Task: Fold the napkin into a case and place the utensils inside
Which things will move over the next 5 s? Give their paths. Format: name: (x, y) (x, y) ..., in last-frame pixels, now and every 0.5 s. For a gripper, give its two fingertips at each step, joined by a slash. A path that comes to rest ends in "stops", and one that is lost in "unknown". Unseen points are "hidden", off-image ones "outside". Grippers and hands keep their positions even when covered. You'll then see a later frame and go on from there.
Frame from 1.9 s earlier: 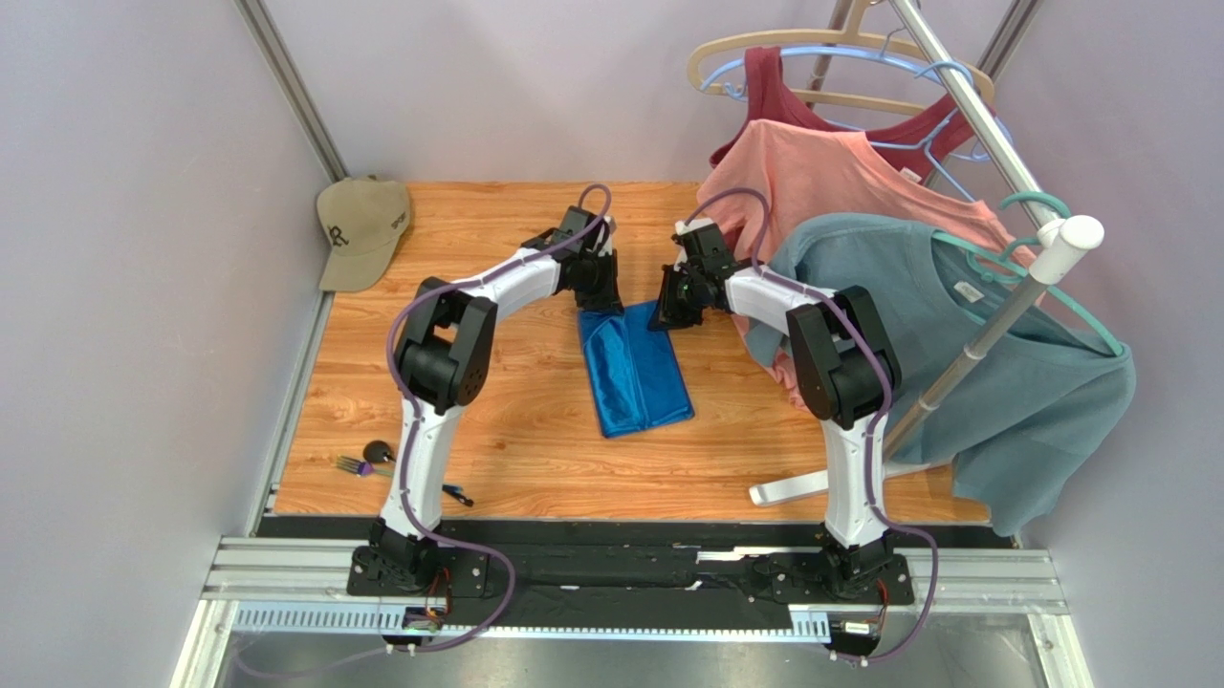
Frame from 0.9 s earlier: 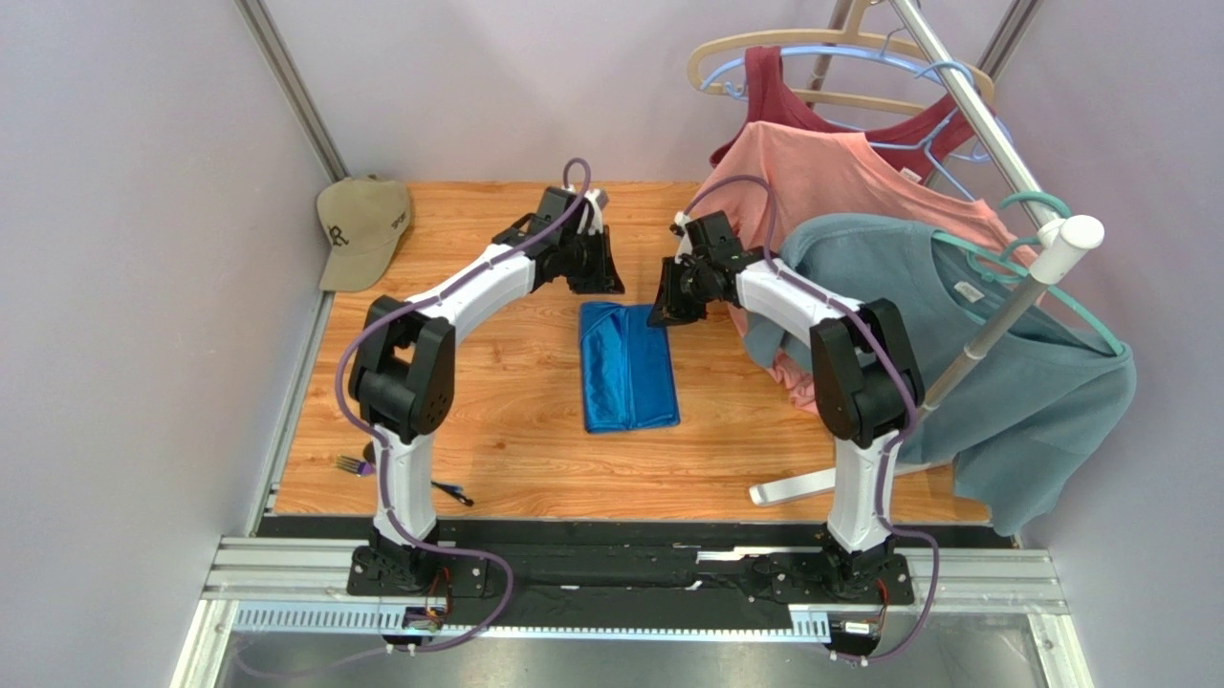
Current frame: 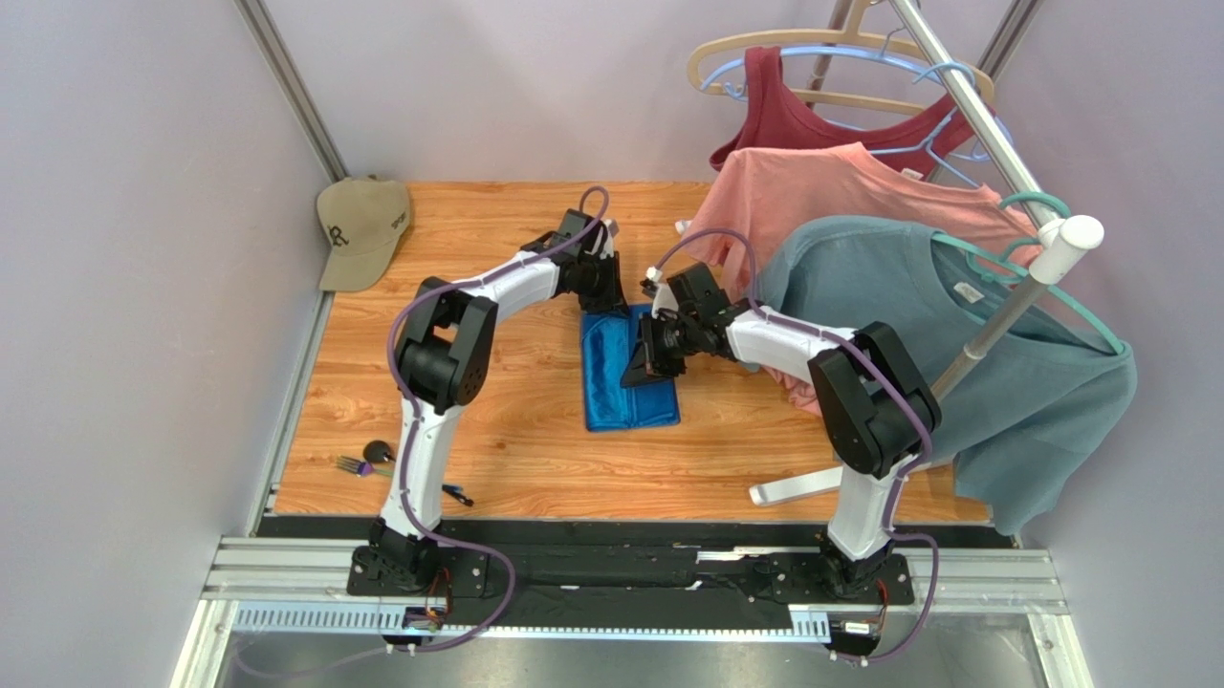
blue napkin: (629, 367) (631, 361) (631, 359) (629, 359) (625, 359) (625, 359) (625, 359) (629, 362) (591, 390) stops
robot's left gripper: (630, 315)/(630, 315) (632, 308)/(632, 308) (616, 309)/(616, 309) (604, 390)/(604, 390) (611, 378)/(618, 379) (661, 372)/(673, 375) (661, 365)/(683, 369) (661, 375)/(671, 376) (619, 409)/(634, 412) (644, 383)/(662, 388) (639, 382)/(656, 389)
robot's right gripper: (622, 384)/(622, 384) (626, 416)/(626, 416) (636, 373)/(648, 374) (656, 391)/(665, 392) (674, 367)/(701, 371) (708, 353)/(741, 362) (716, 374)/(751, 383) (713, 371)/(748, 380) (710, 365)/(744, 374) stops

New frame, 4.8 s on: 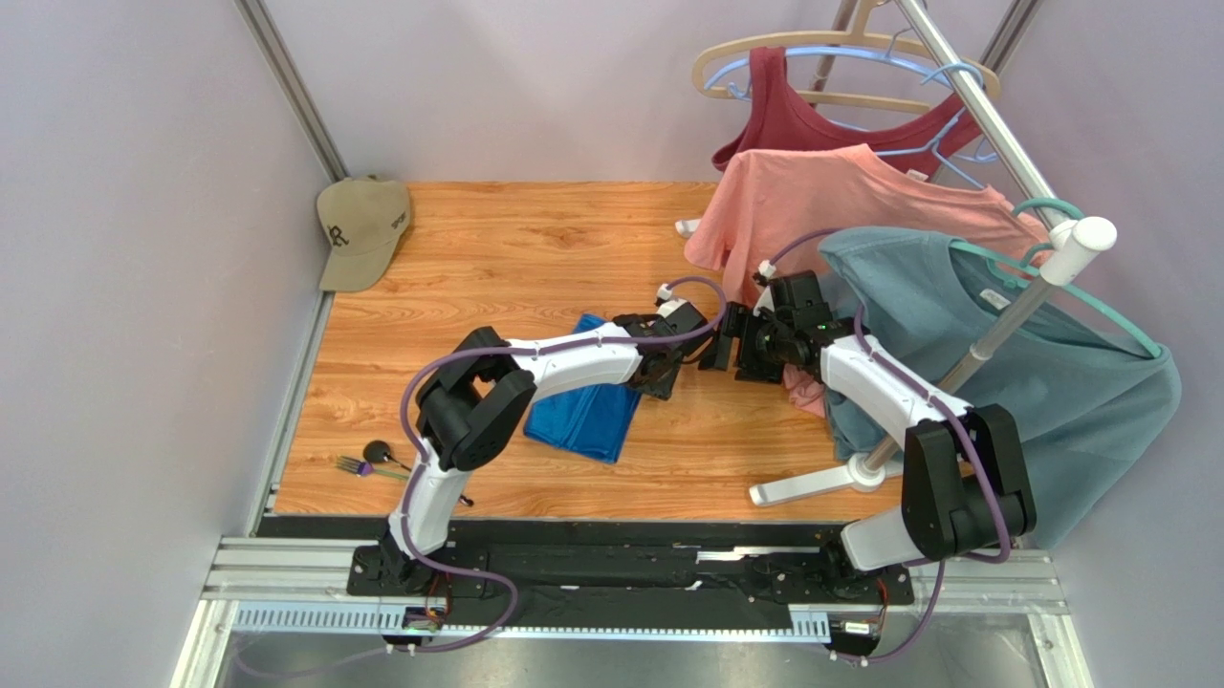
blue napkin: (591, 390) (591, 390) (594, 391) (595, 392) (594, 397) (597, 402) (600, 403) (602, 404) (606, 405) (614, 404) (647, 403)
robot's left gripper: (639, 383)/(656, 389) (636, 373)/(654, 380) (638, 375)/(655, 382) (648, 377)/(648, 377) (639, 385)/(639, 385) (649, 378)/(649, 378) (652, 379)/(652, 379) (653, 379)/(653, 379) (643, 375)/(660, 377) (616, 362)/(616, 362) (646, 389)/(646, 389)
robot's right gripper: (702, 366)/(735, 375) (702, 366)/(735, 375) (702, 366)/(735, 375) (701, 372)/(734, 381) (688, 362)/(717, 376) (653, 346)/(678, 364) (645, 354)/(663, 367) (646, 363)/(655, 370) (650, 364)/(650, 364) (659, 369)/(660, 369) (663, 356)/(663, 356)

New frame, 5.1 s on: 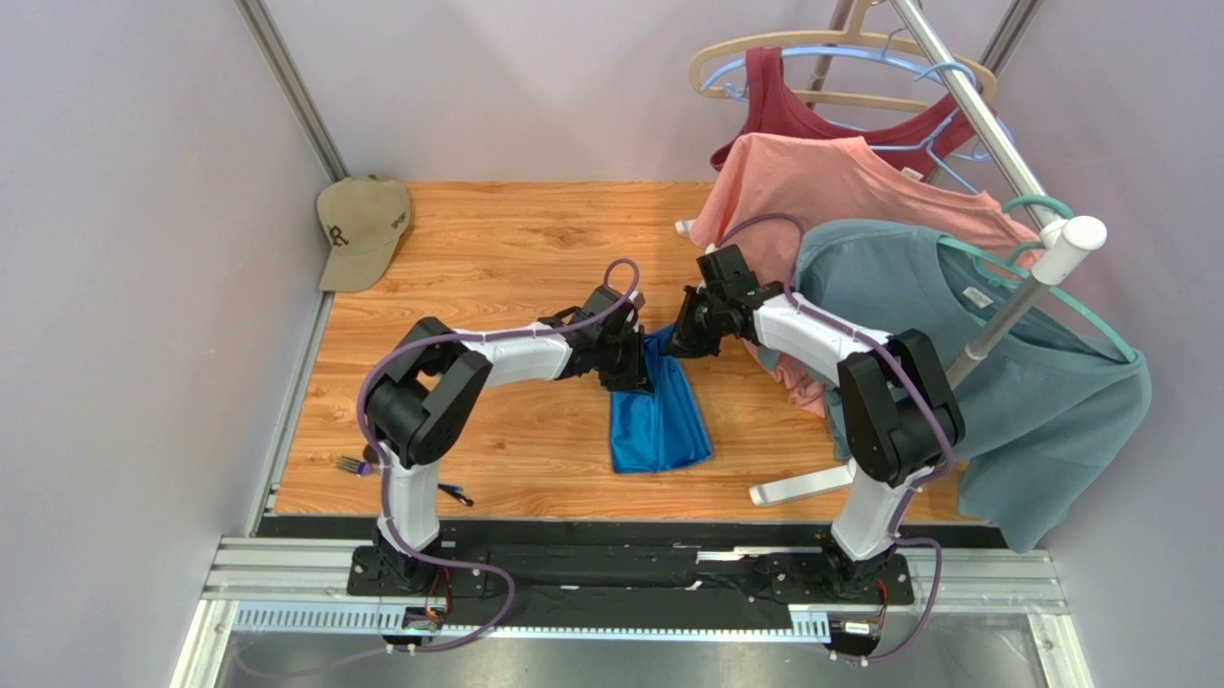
robot's left gripper: (653, 390)/(653, 390) (644, 385)/(644, 385) (619, 401)/(619, 401) (637, 396)/(637, 396) (635, 398)/(635, 398) (648, 383)/(648, 383) (664, 376)/(664, 376) (670, 357)/(670, 357) (665, 353)/(668, 353) (647, 388)/(647, 388) (662, 392)/(662, 392)
robot's right gripper: (663, 353)/(663, 353) (668, 361)/(668, 361) (668, 363)/(668, 363) (652, 370)/(652, 370) (664, 367)/(664, 367) (667, 368)/(698, 374) (685, 381)/(709, 386) (694, 379)/(697, 379) (692, 375)/(693, 375) (686, 372)/(687, 372) (664, 375)/(664, 375)

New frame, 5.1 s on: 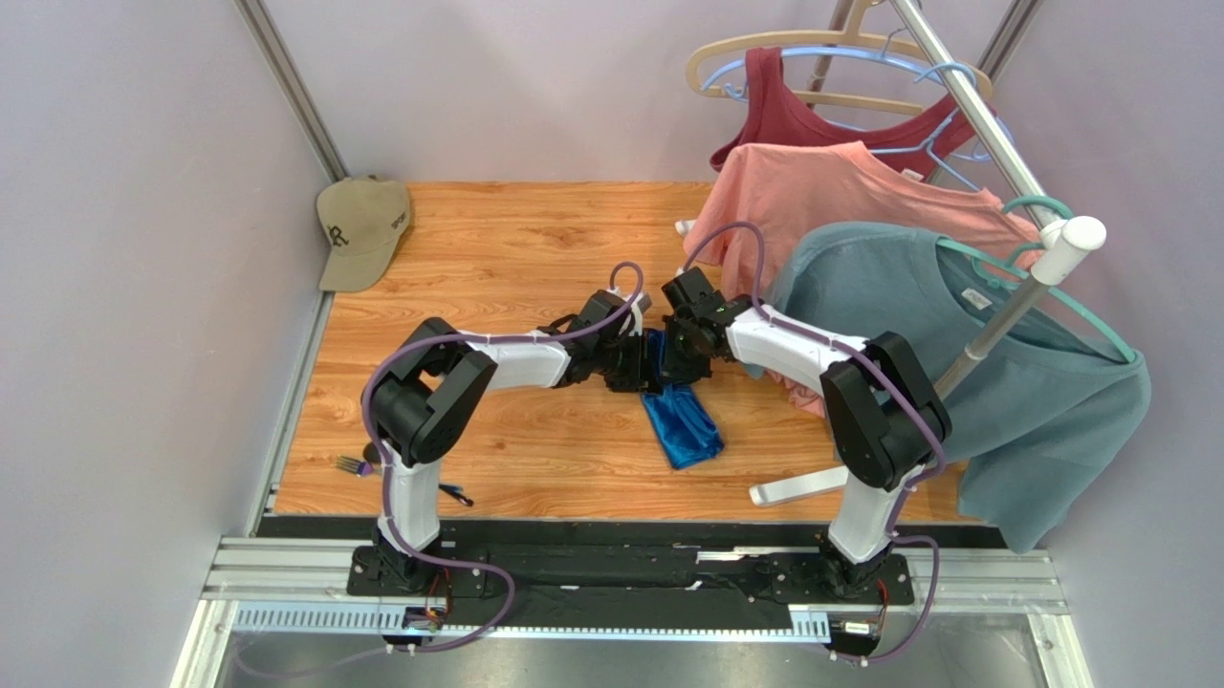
blue napkin: (679, 405) (690, 400) (685, 394) (678, 401) (662, 434) stops
robot's left gripper: (662, 392)/(662, 392) (658, 395)/(658, 395) (676, 356)/(676, 356) (664, 351)/(664, 351) (658, 352)/(658, 352) (652, 376)/(652, 376) (633, 408)/(633, 408) (631, 405)/(631, 405) (641, 385)/(641, 385) (635, 382)/(635, 382) (655, 398)/(661, 399)
robot's right gripper: (665, 381)/(665, 381) (679, 372)/(697, 376) (676, 346)/(705, 357) (683, 359)/(686, 361) (669, 378)/(680, 387) (658, 360)/(674, 369) (651, 370)/(662, 374) (657, 378)/(657, 378) (646, 381)/(646, 381) (651, 384)/(651, 384) (683, 377)/(704, 379)

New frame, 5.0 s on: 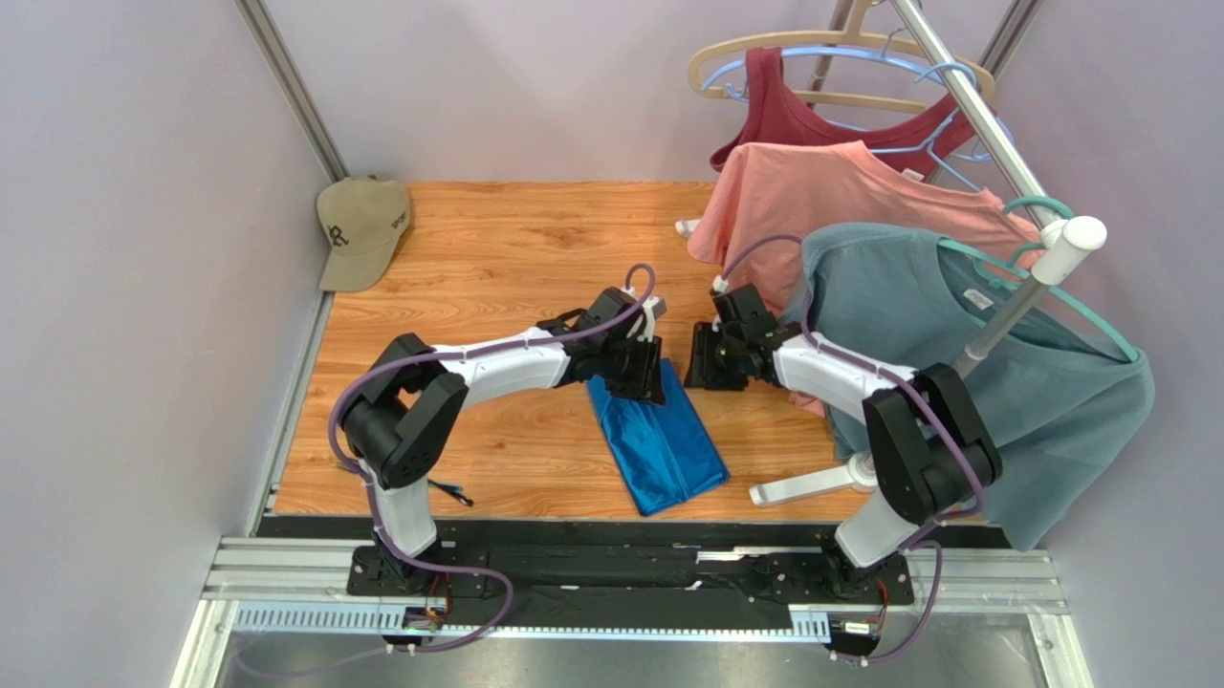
blue napkin: (656, 436) (648, 440) (623, 447) (616, 449) (616, 451) (613, 459) (615, 458) (618, 457) stops
robot's right gripper: (687, 384)/(705, 385) (683, 434)/(688, 435) (700, 412)/(720, 419) (728, 415)/(753, 423) (729, 417)/(753, 425) (706, 409)/(736, 418) (670, 385)/(692, 397) (651, 394)/(670, 406) (656, 397)/(660, 399) stops

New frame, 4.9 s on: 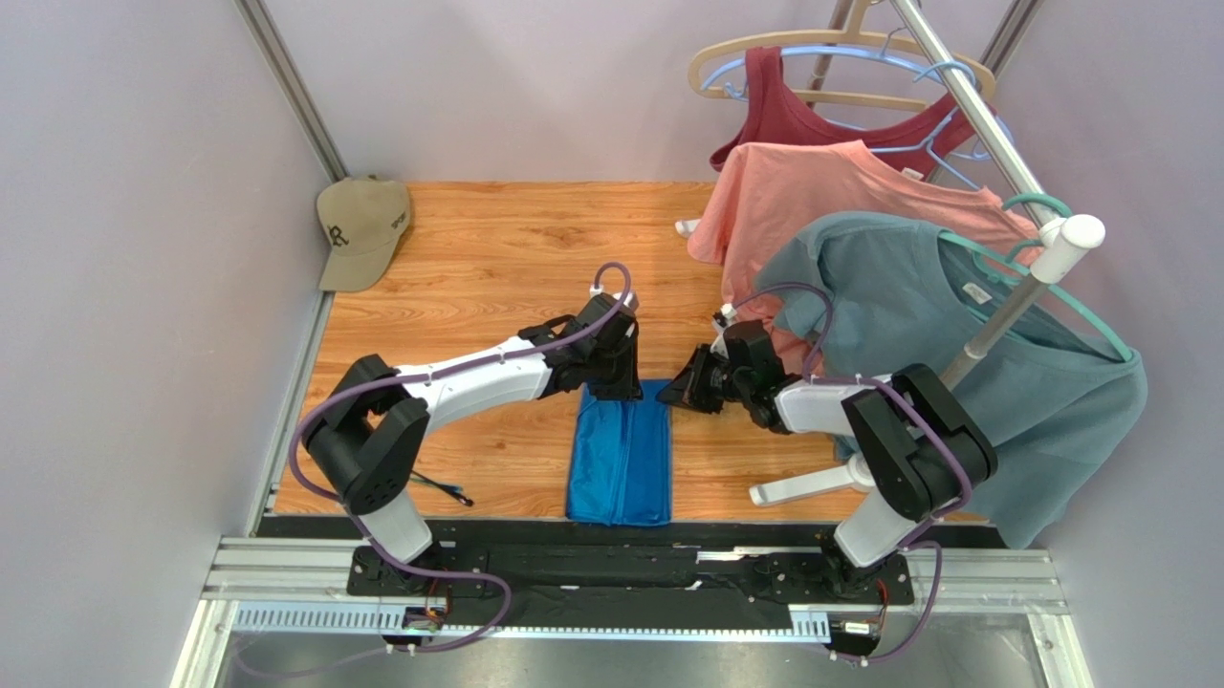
robot's left gripper: (642, 397)/(642, 397) (632, 401)/(632, 401) (622, 399)/(622, 399) (626, 405)/(626, 405) (628, 405)/(628, 405) (638, 403)/(638, 403) (635, 406)/(636, 406) (607, 394)/(612, 395) (624, 412)/(624, 412) (633, 413)/(633, 413) (618, 413)/(626, 413)

